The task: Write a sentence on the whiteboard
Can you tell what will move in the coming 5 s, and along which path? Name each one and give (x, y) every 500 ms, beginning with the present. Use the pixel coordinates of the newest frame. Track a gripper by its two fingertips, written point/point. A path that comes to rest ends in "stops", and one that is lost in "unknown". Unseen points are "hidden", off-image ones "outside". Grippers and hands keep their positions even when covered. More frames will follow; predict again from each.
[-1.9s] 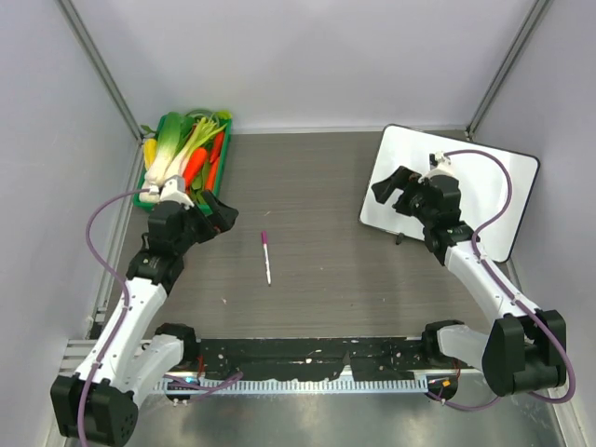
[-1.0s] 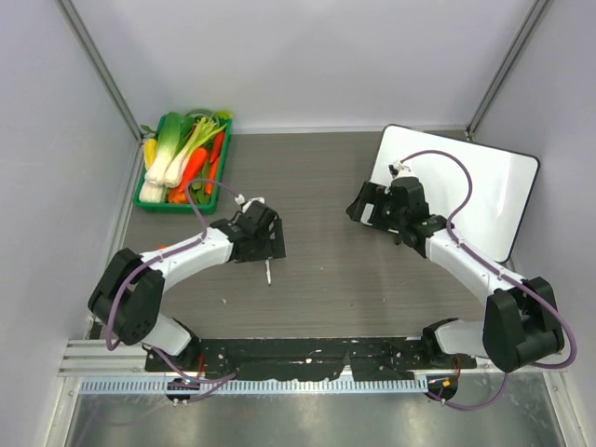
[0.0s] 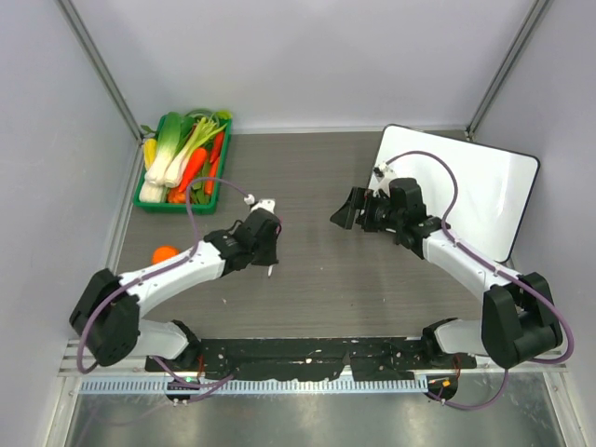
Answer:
white marker with magenta cap: (275, 248) (287, 238) (300, 228) (304, 221) (307, 217) (314, 225) (315, 228) (317, 229) (325, 222) (367, 204) (405, 193)
robot's left gripper: (273, 255)/(274, 256) (297, 239)/(297, 239) (297, 239)/(300, 240) (294, 245)/(302, 249) (295, 246)/(296, 246) (300, 256)/(300, 256) (301, 259)/(302, 260) (301, 260)/(302, 261) (289, 251)/(307, 266) (293, 257)/(317, 266) (346, 242)/(374, 251)
robot's right gripper: (332, 219)/(356, 221) (301, 228)/(306, 224) (295, 228)/(295, 228) (297, 220)/(298, 220) (299, 225)/(306, 223) (304, 228)/(309, 223) (304, 234)/(305, 231) (305, 237)/(305, 236) (306, 234)/(308, 233) (362, 192)/(364, 192) (401, 183)/(404, 180)

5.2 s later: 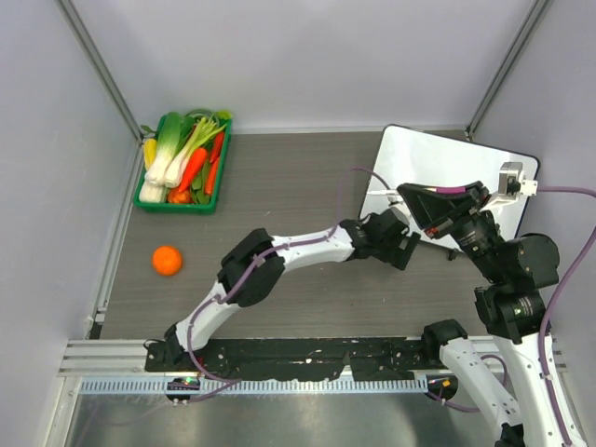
white marker with magenta cap: (416, 192) (413, 195) (413, 195) (402, 190) (393, 188) (381, 193) (377, 196) (376, 197) (376, 198) (373, 201) (368, 207)
black-framed whiteboard: (449, 191) (449, 191) (450, 192) (437, 202) (381, 206) (347, 216) (340, 233) stops
robot's left gripper: (378, 246)/(405, 260) (382, 239)/(405, 250) (395, 238)/(397, 239) (377, 241)/(379, 242) (330, 253)/(332, 253) (306, 275)/(309, 275) (306, 298)/(309, 298) (308, 301)/(312, 302) (299, 310)/(323, 318) (294, 295)/(325, 308) (285, 237)/(318, 247)
robot's right gripper: (400, 183)/(403, 181) (397, 187)/(401, 185) (397, 187)/(401, 185) (388, 185)/(392, 183) (380, 184)/(384, 182) (369, 191)/(372, 191) (367, 193)/(370, 193) (366, 194)/(370, 194) (366, 194)/(370, 194) (364, 198)/(367, 198) (360, 207)/(363, 207)

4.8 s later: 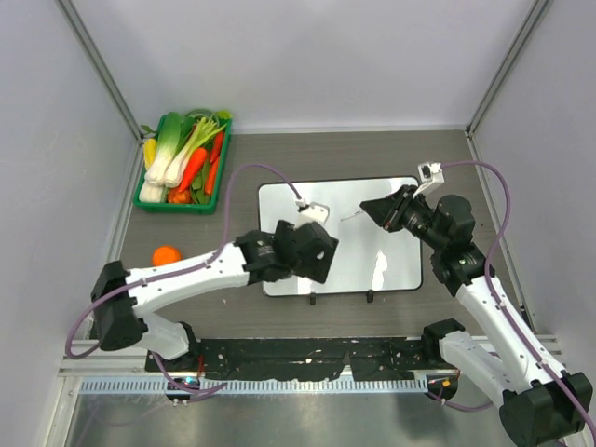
white marker with magenta cap: (372, 205) (357, 213) (354, 214) (352, 212) (350, 207) (352, 207) (354, 209) (356, 211) (360, 211) (364, 212) (366, 214)
robot's left gripper: (291, 254)/(324, 266) (304, 223)/(329, 242) (323, 222)/(339, 238) (335, 231)/(335, 232) (334, 227)/(335, 228) (336, 229)/(337, 229) (333, 229)/(333, 229) (306, 208)/(325, 222) (257, 216)/(282, 220) (241, 238)/(260, 230) (243, 238)/(260, 229)
robot's right gripper: (363, 204)/(366, 203) (347, 213)/(349, 212) (341, 216)/(342, 215) (339, 214)/(341, 212) (337, 216)/(339, 214) (337, 215)/(337, 215) (336, 216)/(336, 215) (338, 217)/(339, 216) (348, 216)/(350, 216) (351, 217)/(354, 216) (353, 218)/(356, 218)

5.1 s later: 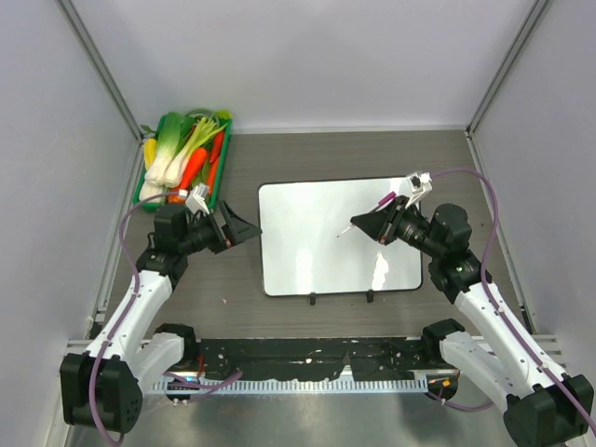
robot's left gripper: (243, 238)/(260, 229) (243, 240)/(260, 232) (242, 241)/(259, 231) (242, 240)/(259, 231) (243, 240)/(260, 231) (244, 240)/(260, 231) (245, 245)/(260, 235) (248, 247)/(263, 236) (253, 247)/(267, 236) (262, 248)/(275, 238) (268, 252)/(280, 243)

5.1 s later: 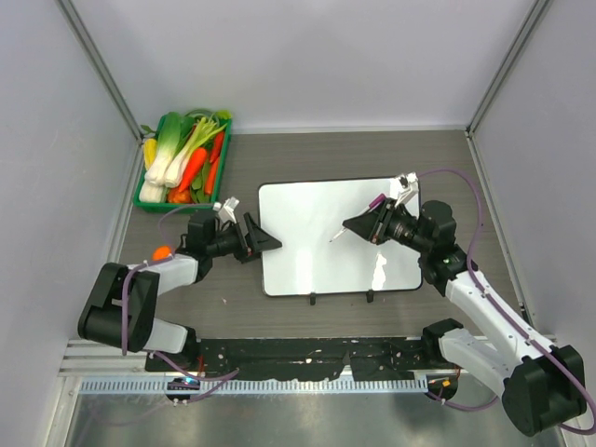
white marker with magenta cap: (358, 218) (347, 218) (342, 214) (339, 211) (333, 205) (323, 192) (315, 185) (310, 185) (310, 191) stops
robot's left gripper: (269, 252)/(280, 243) (275, 244)/(279, 243) (280, 249)/(281, 249) stops
robot's right gripper: (345, 223)/(347, 222) (335, 223)/(337, 223) (329, 219)/(332, 218) (327, 216)/(330, 215) (320, 211)/(323, 210) (311, 196)/(315, 194) (302, 186)/(306, 185) (299, 187)/(304, 186) (299, 193)/(303, 192) (300, 204)/(303, 203) (302, 200)/(306, 198)

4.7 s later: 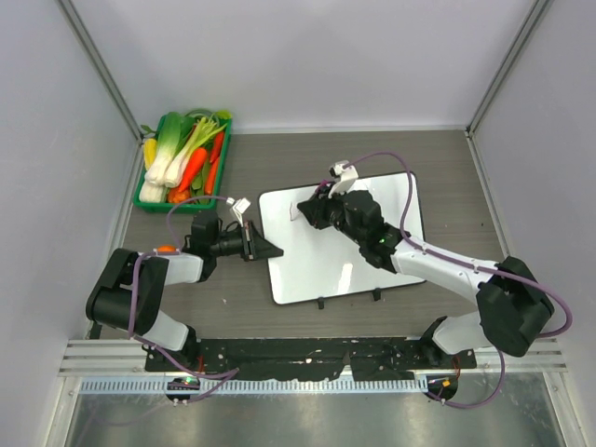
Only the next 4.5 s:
white marker with magenta cap: (310, 200) (312, 191) (314, 187) (312, 189) (310, 192) (311, 194) (316, 196) stops
robot's right gripper: (301, 204)/(305, 203) (303, 193)/(307, 192) (305, 190)/(309, 189) (303, 193)/(307, 192) (300, 197)/(304, 196) (302, 199)/(306, 198) (307, 203)/(311, 202) stops

